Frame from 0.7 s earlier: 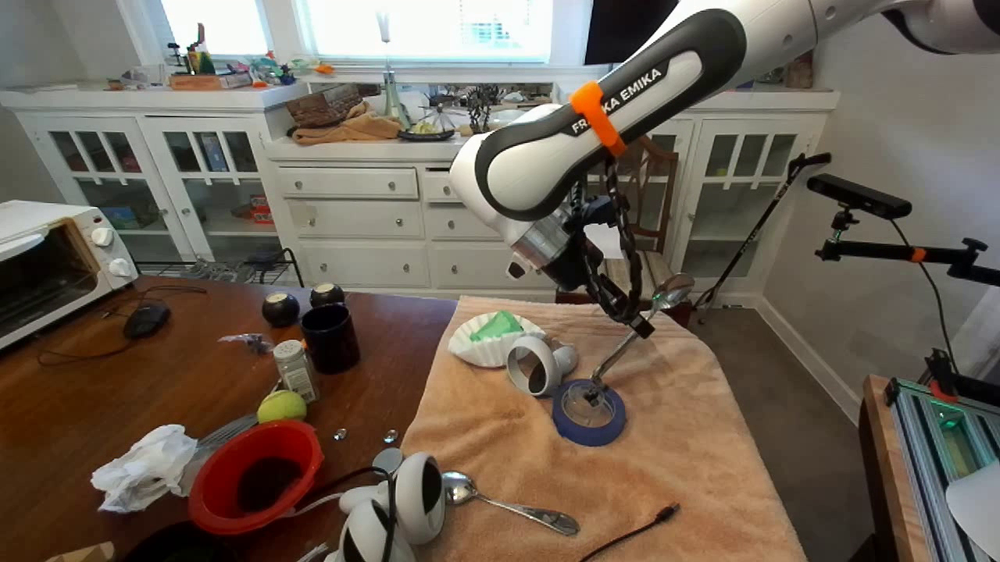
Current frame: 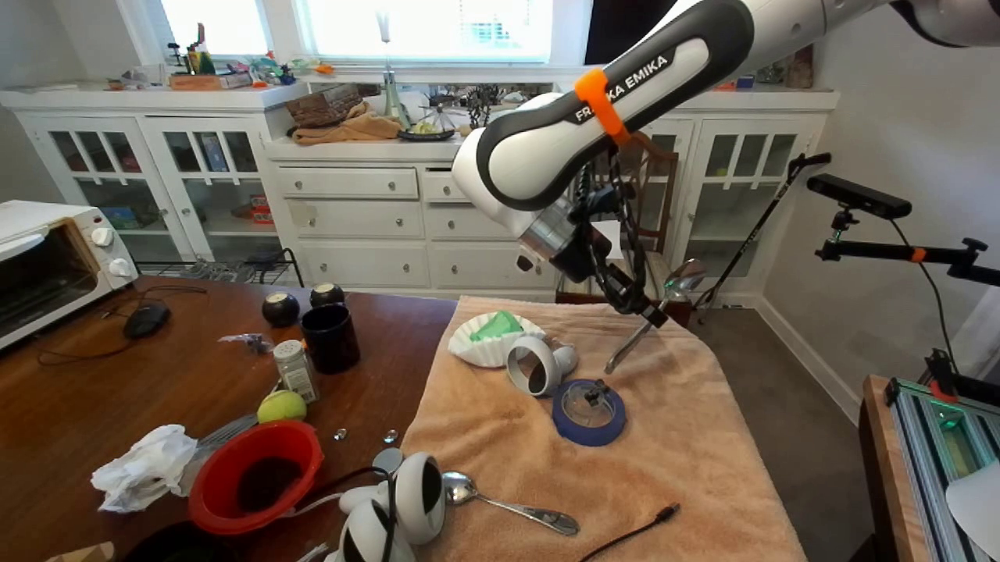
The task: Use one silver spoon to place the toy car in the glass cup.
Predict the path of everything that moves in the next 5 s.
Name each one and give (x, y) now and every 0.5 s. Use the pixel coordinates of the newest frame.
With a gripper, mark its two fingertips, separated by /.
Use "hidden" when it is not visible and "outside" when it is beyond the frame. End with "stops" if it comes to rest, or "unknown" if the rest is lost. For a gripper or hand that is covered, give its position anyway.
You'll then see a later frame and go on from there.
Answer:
silver spoon: (659, 309) (662, 316) (656, 325) (648, 332) (648, 330) (653, 323) (662, 324) (670, 328) (670, 333) (666, 336) (661, 338)
gripper: (661, 319)/(662, 320) (671, 324)/(672, 325) (655, 337)/(656, 338) (648, 344)/(649, 345) (648, 342)/(649, 343) (652, 335)/(653, 336) (665, 335)/(666, 336) (674, 341)/(674, 343) (678, 344)/(679, 345) (663, 351)/(663, 352) (659, 355)/(659, 356)

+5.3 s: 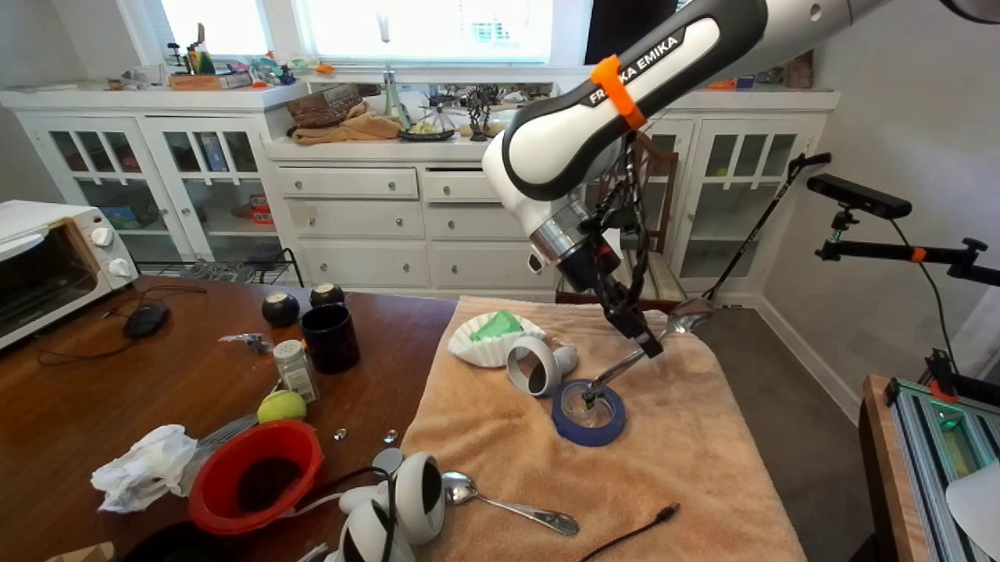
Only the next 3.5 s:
silver spoon: (658, 339) (655, 337) (653, 336) (651, 331) (648, 336) (648, 336) (659, 407) (669, 478)

